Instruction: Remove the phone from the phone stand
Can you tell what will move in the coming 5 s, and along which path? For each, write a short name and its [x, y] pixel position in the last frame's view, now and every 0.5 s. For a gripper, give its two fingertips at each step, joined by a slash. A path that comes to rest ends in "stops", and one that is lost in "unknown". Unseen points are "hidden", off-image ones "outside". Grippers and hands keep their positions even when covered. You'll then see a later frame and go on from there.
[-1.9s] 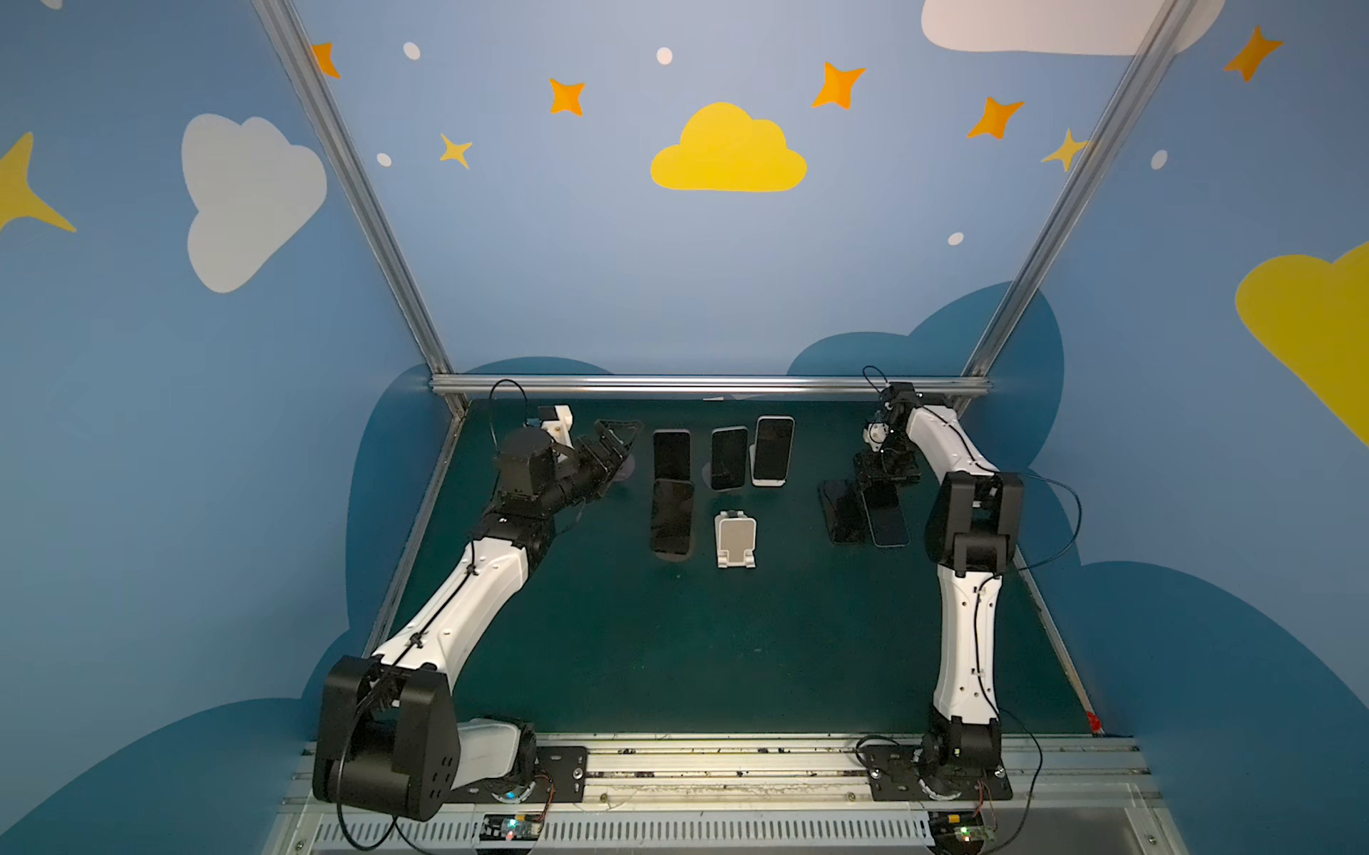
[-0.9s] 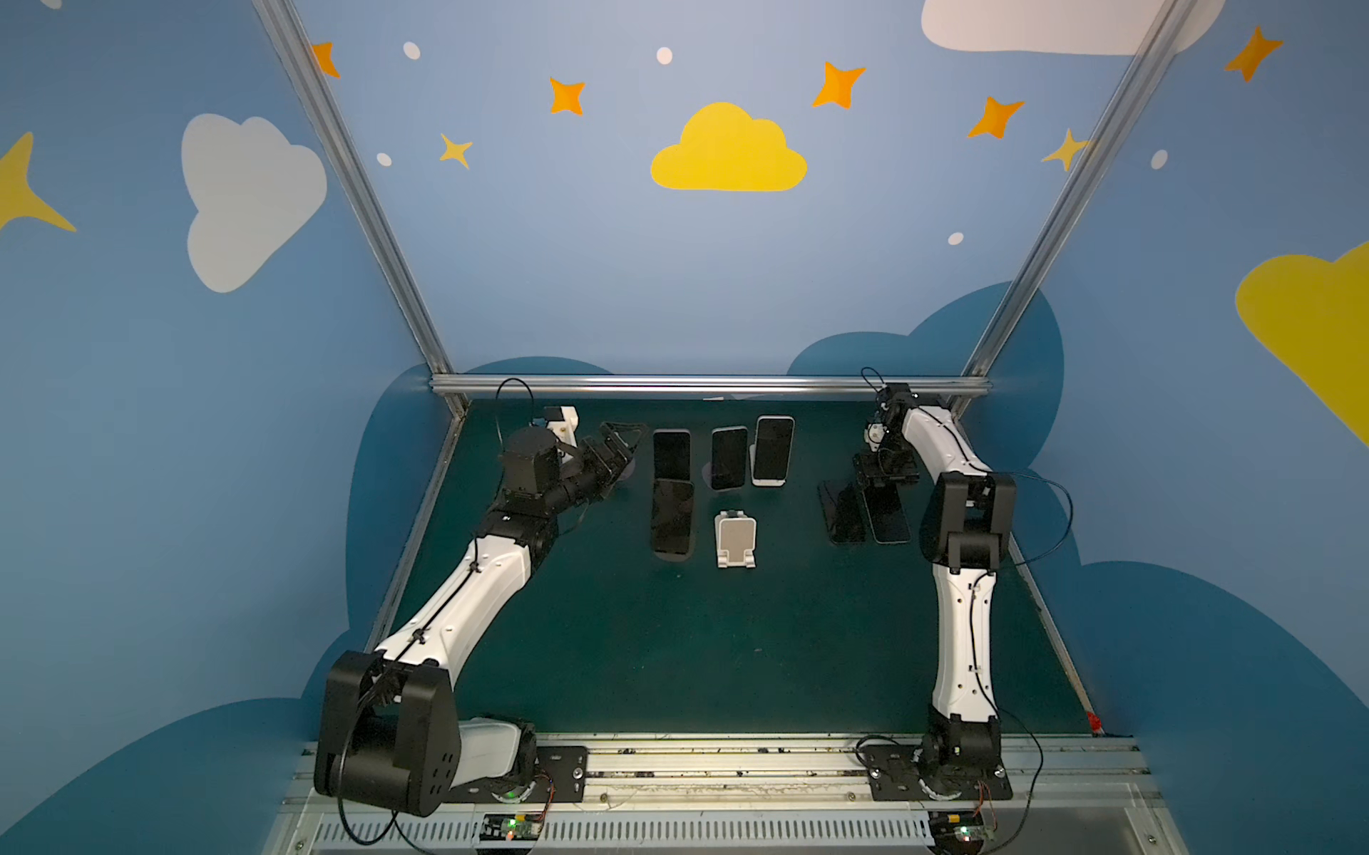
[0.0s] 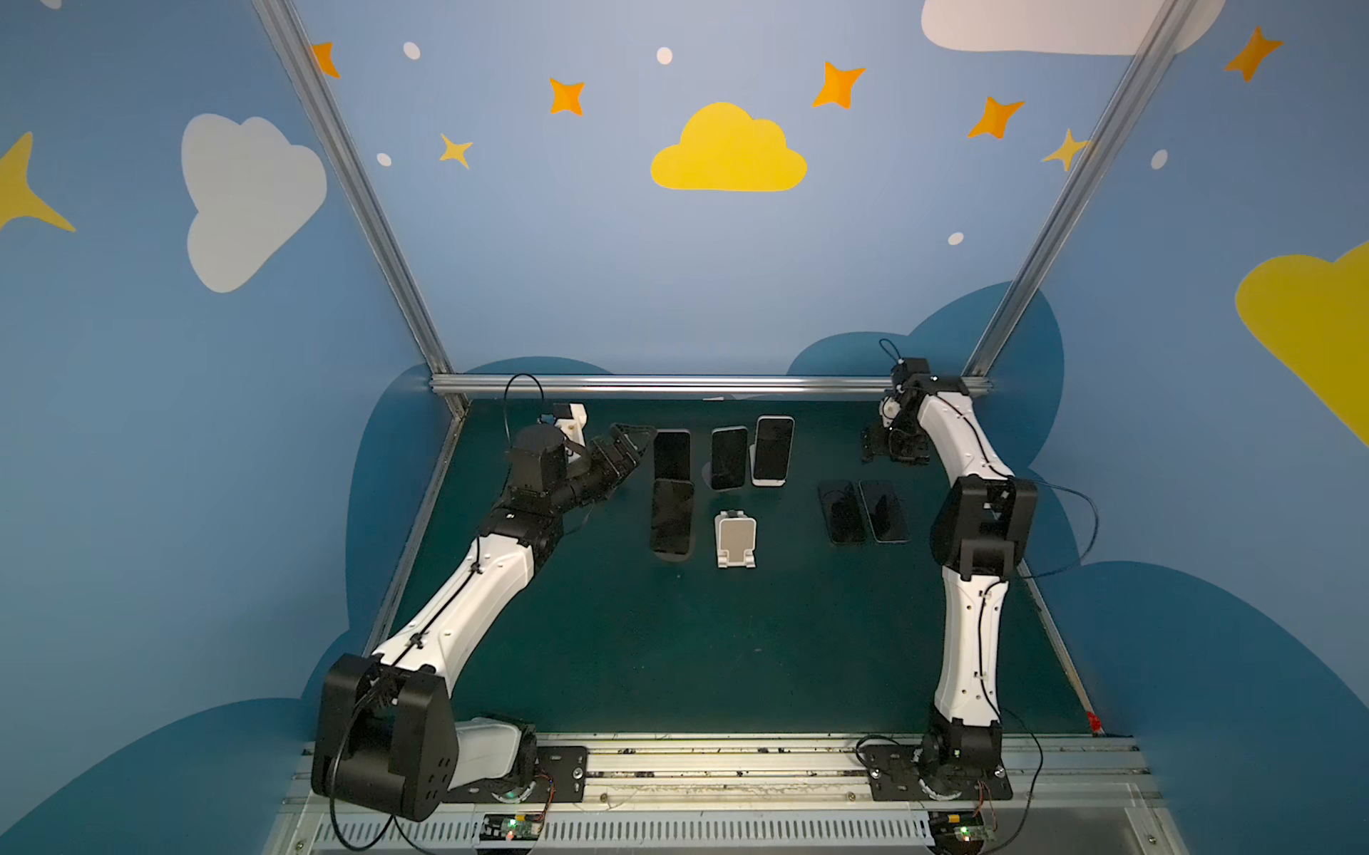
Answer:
white phone stand: [736, 539] [736, 539] hidden hidden hidden [740, 539] hidden hidden hidden [575, 468] [564, 465]
left gripper: [629, 427]/[648, 449] [697, 477]/[704, 511] [736, 493]/[748, 528] [775, 510]/[793, 546] [774, 510]/[788, 553] [764, 513]/[774, 551] [768, 518]/[777, 555] [795, 546]/[802, 576] [756, 530]/[765, 554] [624, 465]/[637, 485] [563, 449]/[581, 459]
right gripper: [864, 455]/[909, 460] [894, 449]/[886, 483] [895, 467]/[883, 503] [896, 486]/[880, 522] stops

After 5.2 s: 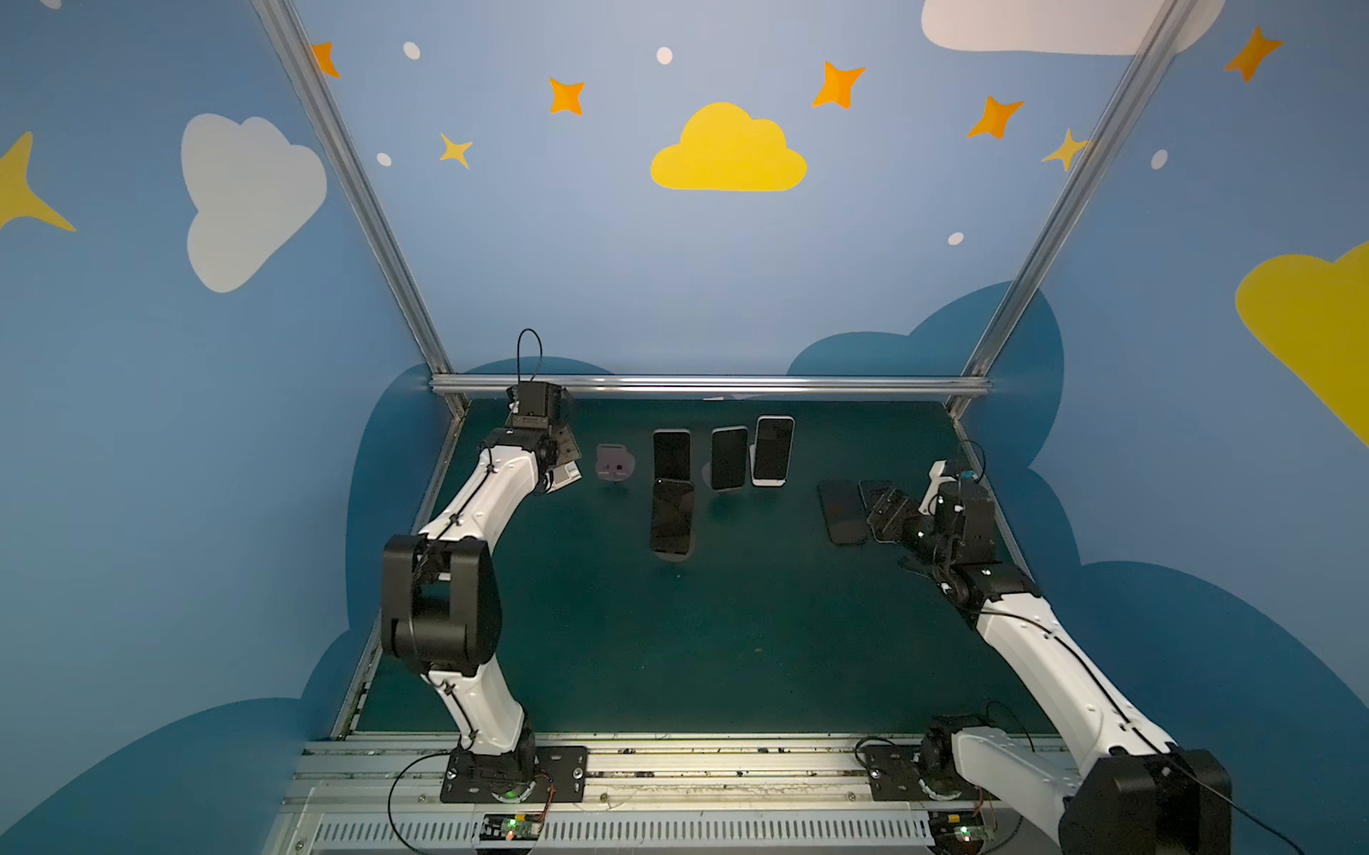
left gripper: [556, 449]/[575, 455] [556, 451]/[580, 449] [556, 455]/[588, 453] [563, 423]/[593, 435] [580, 414]/[600, 443] [566, 439]/[591, 467] [557, 436]/[582, 464] stops
right gripper: [888, 489]/[871, 526] [890, 487]/[873, 524] [887, 489]/[870, 525] [883, 489]/[866, 526] [866, 489]/[851, 526] [850, 505]/[835, 538] [765, 497]/[752, 531] [683, 484]/[675, 520] [642, 481]/[665, 503] [612, 499]/[647, 506] [627, 496]/[671, 503]

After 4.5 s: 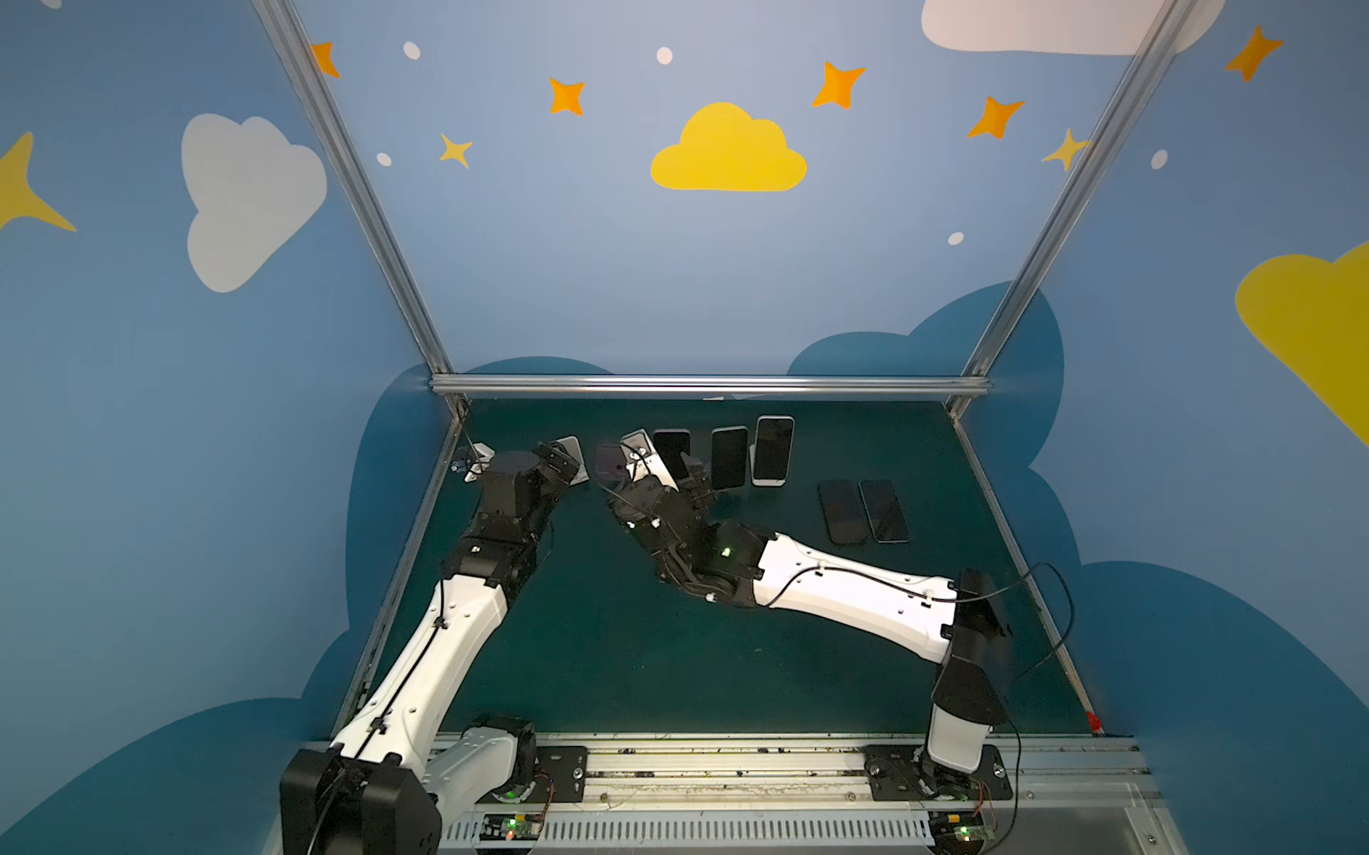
large black phone: hidden hidden [672, 517] [672, 517] [672, 517] [672, 517] [672, 517] [672, 517] [672, 516] [684, 511] [737, 509]
left gripper: [552, 442]/[578, 466] [553, 442]/[579, 466] [554, 442]/[580, 466] [556, 442]/[582, 466] [556, 442]/[582, 466] [558, 442]/[584, 466] [558, 442]/[584, 466] [556, 442]/[582, 466] [558, 443]/[583, 466] [567, 444]/[591, 468] [580, 443]/[604, 466]
right gripper: [610, 500]/[646, 507] [628, 496]/[673, 503] [635, 494]/[689, 500] [633, 494]/[691, 500] [635, 500]/[693, 504] [637, 507]/[693, 509] [640, 513]/[693, 513] [646, 517]/[693, 517] [649, 515]/[696, 515] [663, 505]/[708, 505] [718, 506]/[759, 506]

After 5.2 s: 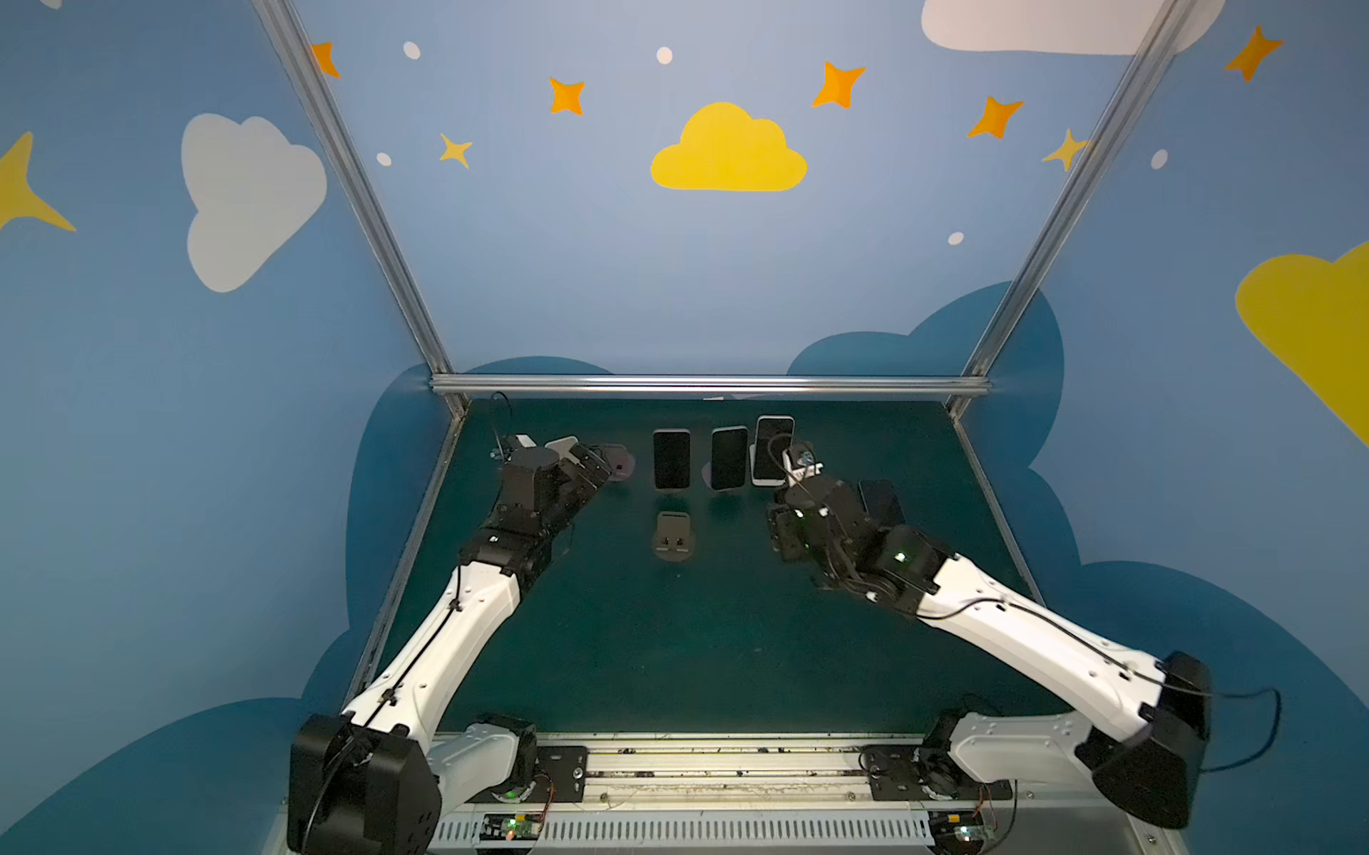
large black phone: [789, 530] [840, 562] [892, 594] [889, 600] [878, 602] [870, 602] stops
right gripper: [770, 524]/[811, 524] [818, 551]/[863, 554] [866, 578]/[915, 584] [863, 581]/[913, 585] [853, 581]/[902, 582] [844, 581]/[894, 579] [842, 579]/[892, 577] [839, 577]/[894, 574] [834, 568]/[900, 565] [834, 515]/[875, 530] [842, 486]/[843, 524]

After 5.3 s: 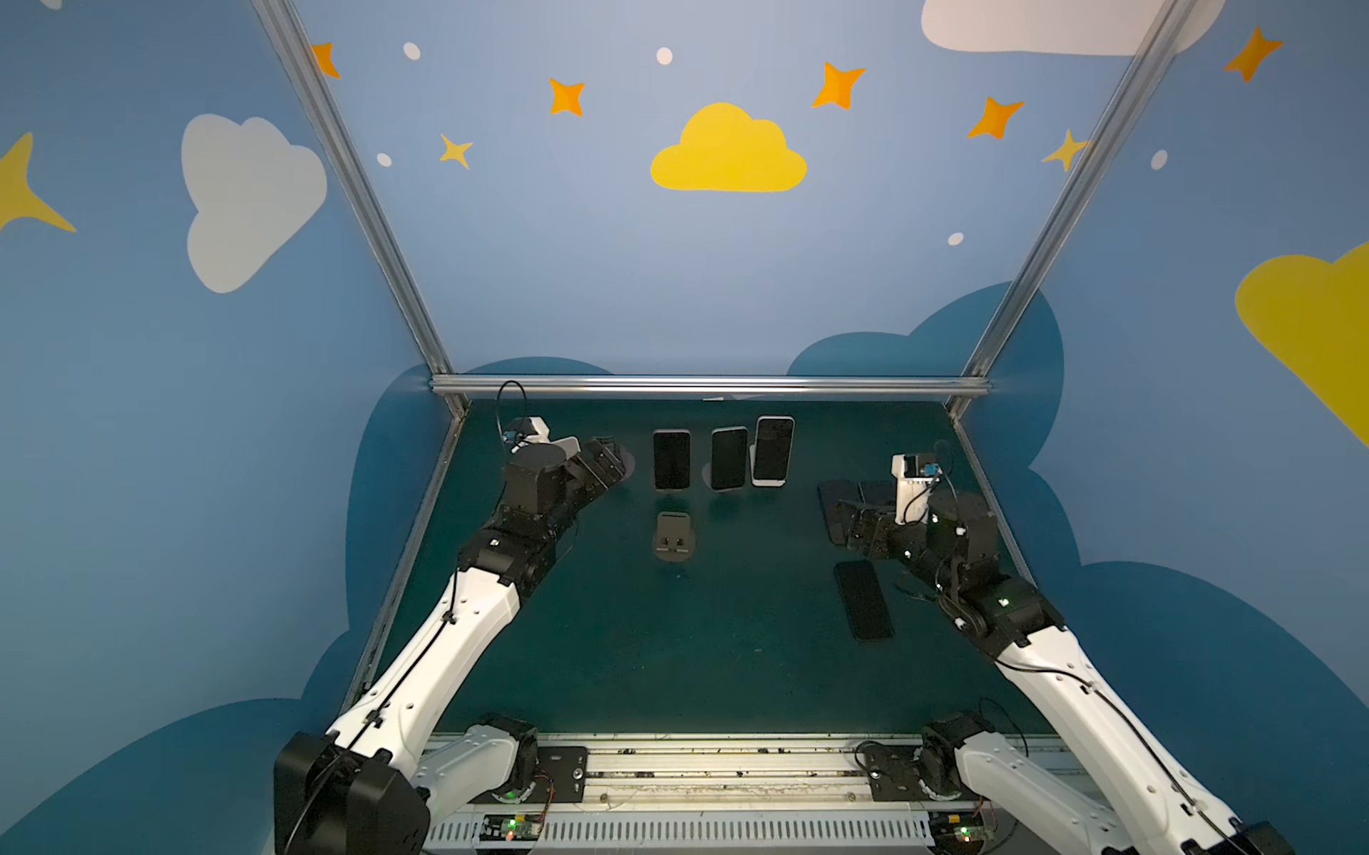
grey-brown phone stand: [674, 537] [674, 537] [674, 537] hidden hidden [515, 481] [521, 474] [516, 472] hidden hidden [516, 472]
left gripper: [605, 440]/[627, 466] [668, 511]/[673, 547] [702, 516]/[704, 554] [657, 519]/[665, 544] [589, 514]/[599, 535] [513, 459]/[532, 468] [512, 458]/[538, 459] [512, 447]/[545, 448] [538, 386]/[566, 413] [590, 393]/[611, 429] [639, 421]/[654, 457]
right gripper: [851, 504]/[843, 541] [851, 519]/[840, 553] [847, 517]/[836, 551] [845, 517]/[835, 551] [842, 517]/[833, 551] [835, 517]/[827, 551] [833, 516]/[826, 550] [837, 519]/[829, 554] [842, 530]/[833, 564] [850, 544]/[841, 578] [853, 550]/[845, 584]

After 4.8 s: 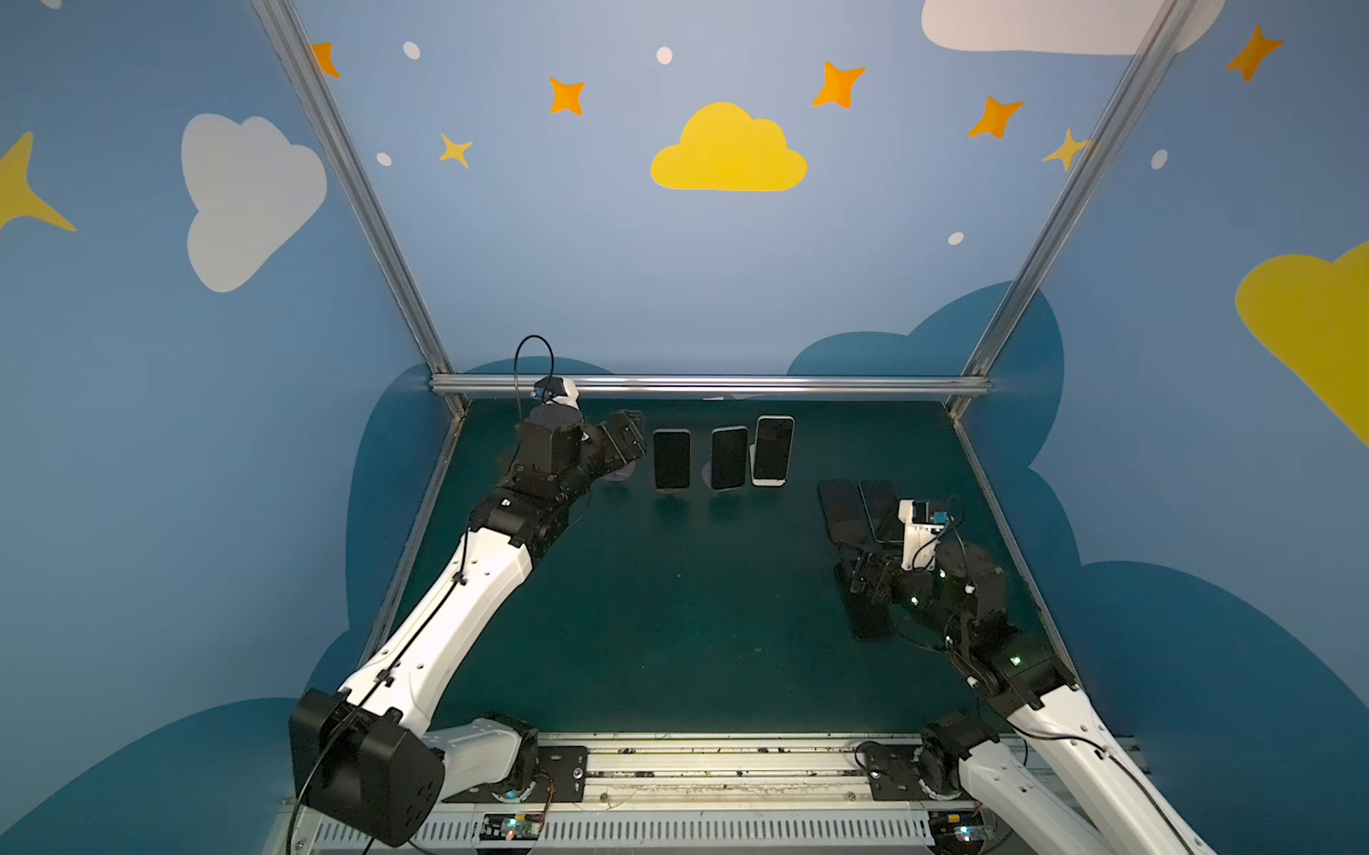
left gripper: [627, 413]/[644, 449] [658, 433]/[670, 470] [680, 449]/[688, 486] [677, 451]/[686, 487] [666, 448]/[678, 483] [628, 440]/[640, 473] [572, 426]/[593, 451] [561, 415]/[586, 437] [581, 416]/[605, 439] [609, 423]/[629, 448] [619, 425]/[639, 451]
right gripper: [856, 554]/[847, 588] [849, 544]/[841, 578] [842, 531]/[833, 565] [828, 512]/[820, 546] [813, 503]/[807, 538] [806, 471]/[801, 508] [785, 448]/[782, 482] [774, 435]/[772, 472] [766, 416]/[764, 455] [767, 399]/[765, 439] [753, 402]/[754, 441]

